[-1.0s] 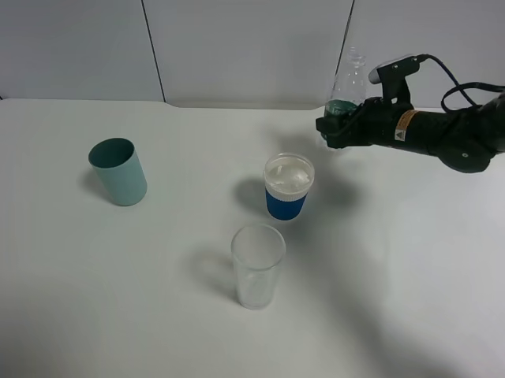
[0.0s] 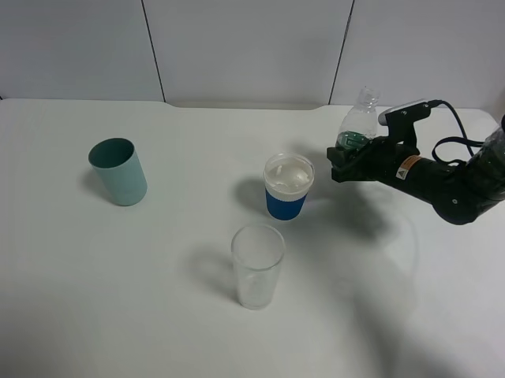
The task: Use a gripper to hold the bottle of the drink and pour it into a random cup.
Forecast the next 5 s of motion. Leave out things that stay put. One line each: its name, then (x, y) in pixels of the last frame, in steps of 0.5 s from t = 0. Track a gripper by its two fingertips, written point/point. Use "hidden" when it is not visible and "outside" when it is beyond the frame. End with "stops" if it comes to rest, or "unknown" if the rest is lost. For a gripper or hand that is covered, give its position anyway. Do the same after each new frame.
black gripper: (329, 153)/(357, 145) (326, 154)/(359, 144) (322, 156)/(362, 144) (322, 144)/(362, 130) (336, 110)/(376, 98) (358, 70)/(398, 60) outside outside outside outside outside

